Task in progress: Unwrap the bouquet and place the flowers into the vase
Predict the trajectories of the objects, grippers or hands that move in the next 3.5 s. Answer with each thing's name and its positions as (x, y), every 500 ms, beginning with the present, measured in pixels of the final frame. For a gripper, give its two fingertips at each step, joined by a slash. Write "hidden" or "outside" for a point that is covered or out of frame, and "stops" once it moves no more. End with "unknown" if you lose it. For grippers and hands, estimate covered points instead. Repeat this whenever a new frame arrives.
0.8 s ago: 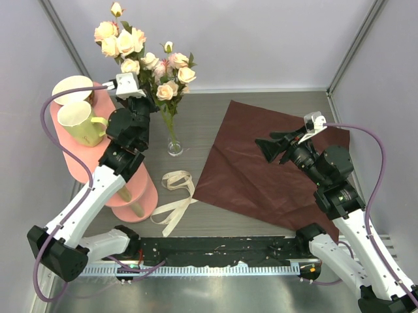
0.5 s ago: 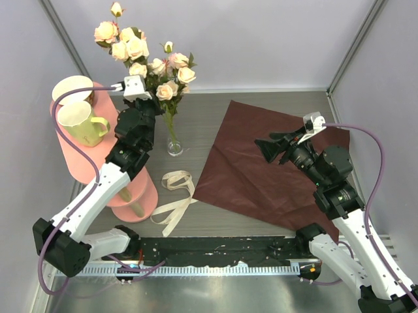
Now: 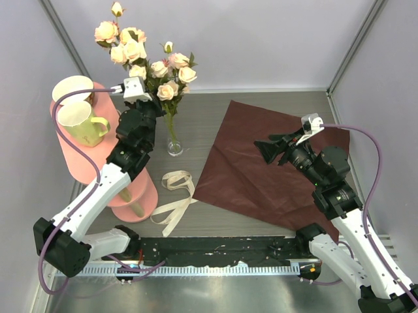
tall peach rose spray: (134, 61) (137, 61) (138, 62) (140, 64) (141, 65) (143, 66) stops
peach and pink rose bunch: (173, 83) (172, 83) (175, 84) (177, 84) (180, 85) (181, 85) stops
robot's left gripper: (155, 89)/(155, 89) (156, 92)/(156, 92) (158, 88)/(158, 88) (158, 98)/(159, 98) (162, 105)/(163, 105) (162, 107)/(162, 107) (154, 112)/(169, 107) (148, 112)/(174, 105)

